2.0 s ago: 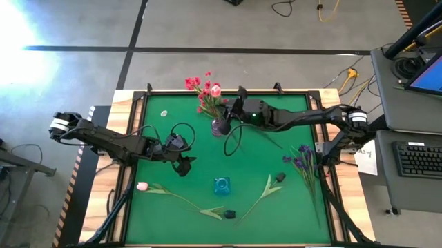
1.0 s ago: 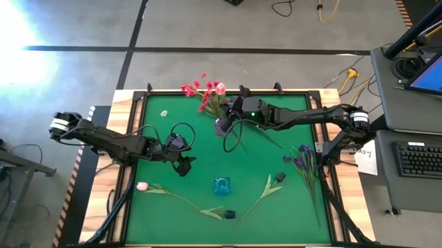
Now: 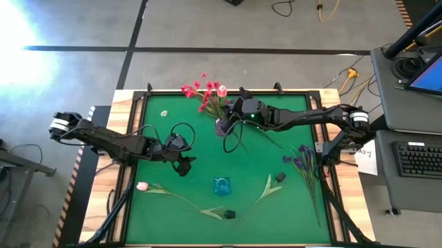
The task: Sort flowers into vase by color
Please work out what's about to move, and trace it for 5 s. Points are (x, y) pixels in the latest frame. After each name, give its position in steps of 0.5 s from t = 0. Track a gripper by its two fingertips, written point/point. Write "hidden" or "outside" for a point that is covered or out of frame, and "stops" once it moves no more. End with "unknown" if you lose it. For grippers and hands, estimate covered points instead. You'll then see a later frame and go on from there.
robot's left gripper: (192, 150)/(196, 158) (192, 150)/(196, 158) (191, 150)/(196, 158) (191, 150)/(195, 158) (191, 150)/(195, 158) (191, 150)/(195, 158) (191, 150)/(195, 159) (189, 170)/(190, 179) (174, 192)/(174, 203) (169, 193)/(169, 204) (180, 192)/(180, 204)
robot's right gripper: (221, 106)/(221, 105) (220, 105)/(220, 104) (219, 108)/(219, 107) (216, 106)/(217, 106) (220, 107)/(220, 107) (220, 108)/(220, 107) (223, 112)/(227, 106) (232, 121)/(237, 113) (233, 137)/(237, 128) (241, 157)/(244, 147) (263, 188)/(263, 177)

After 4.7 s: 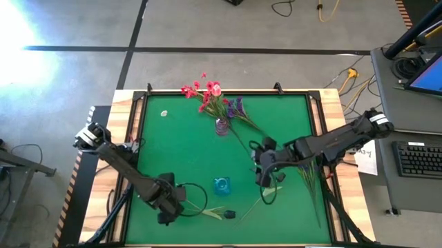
robot's left gripper: (173, 194)/(173, 205) (187, 191)/(187, 203) (203, 202)/(202, 214) (194, 212)/(193, 224) (192, 208)/(192, 219) (192, 212)/(192, 213) (191, 215)/(191, 215) (198, 215)/(198, 220) (198, 214)/(198, 222) (200, 216)/(200, 217) (198, 214)/(198, 214)
robot's right gripper: (251, 171)/(253, 161) (266, 192)/(265, 182) (266, 192)/(265, 182) (267, 193)/(266, 183) (265, 194)/(264, 184) stops

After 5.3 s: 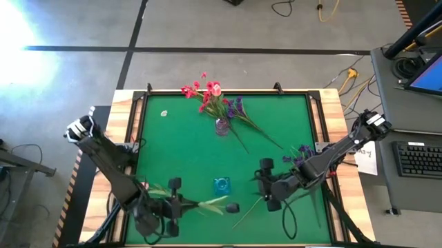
black tulip: (215, 205) (228, 186) (238, 174) (241, 169) (242, 167) (240, 164) (239, 162) (236, 163) (229, 169) (223, 174) (224, 175)
robot's left gripper: (200, 203)/(200, 203) (218, 187)/(218, 187) (228, 172)/(228, 172) (232, 167)/(232, 167) (227, 161)/(230, 168) (216, 168)/(220, 184) (206, 165)/(207, 178) (205, 155)/(208, 167) stops
robot's right gripper: (253, 193)/(251, 182) (235, 191)/(234, 178) (230, 176)/(230, 162) (229, 167)/(229, 163) (229, 166)/(229, 165) (228, 166)/(228, 166) (232, 168)/(232, 167) (232, 170)/(232, 169) (225, 176)/(225, 174) (223, 181)/(223, 173) (226, 181)/(227, 169)

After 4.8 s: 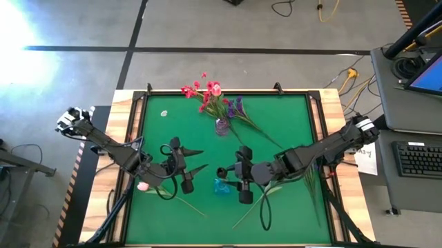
black tulip: (222, 176) (227, 175) (237, 173) (240, 174) (239, 172) (240, 177) (240, 193) stops
robot's right gripper: (224, 182)/(225, 171) (231, 180)/(232, 167) (236, 177)/(237, 164) (247, 172)/(248, 158) (251, 168)/(252, 154) (259, 148)/(263, 135) (256, 118)/(263, 108) (253, 118)/(259, 110) (252, 123)/(258, 116) (251, 124)/(255, 119) (253, 118)/(253, 118)

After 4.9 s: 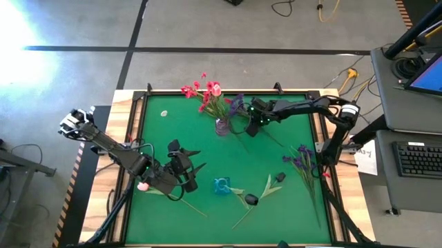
purple flower bunch: (249, 118) (254, 111) (259, 105) (259, 121) (253, 144) (253, 158) (238, 166) (224, 159) (221, 159) (220, 161) (219, 164)
robot's left gripper: (201, 152)/(206, 163) (202, 152)/(207, 163) (204, 153)/(209, 163) (207, 159)/(211, 170) stops
robot's right gripper: (253, 120)/(254, 120) (255, 106)/(256, 106) (262, 113)/(262, 113) (258, 133)/(258, 133) (247, 152)/(247, 152) (239, 165)/(239, 164) (228, 173)/(228, 172) (220, 169)/(220, 168) (219, 170)/(219, 169) stops

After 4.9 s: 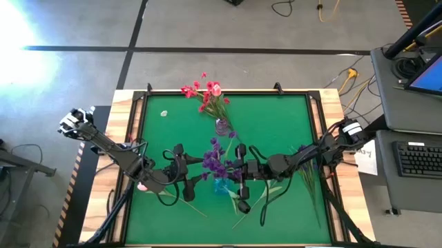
purple flower bunch: (220, 163) (217, 166) (215, 169) (214, 172) stops
robot's left gripper: (207, 161)/(210, 172) (207, 161)/(210, 172) (207, 161)/(210, 172) (201, 165)/(204, 177) (199, 172)/(200, 183) (193, 181)/(194, 192) (190, 184)/(190, 195) (190, 184)/(190, 194) (191, 179)/(192, 190) (191, 177)/(193, 187) (191, 176)/(193, 186)
robot's right gripper: (218, 171)/(218, 170) (218, 176)/(218, 168) (221, 177)/(220, 163) (226, 177)/(226, 161) (229, 176)/(229, 160) (233, 174)/(233, 158) (240, 173)/(241, 159) (253, 170)/(258, 159) (268, 168)/(275, 159) (294, 181)/(305, 172) (304, 189)/(316, 181)

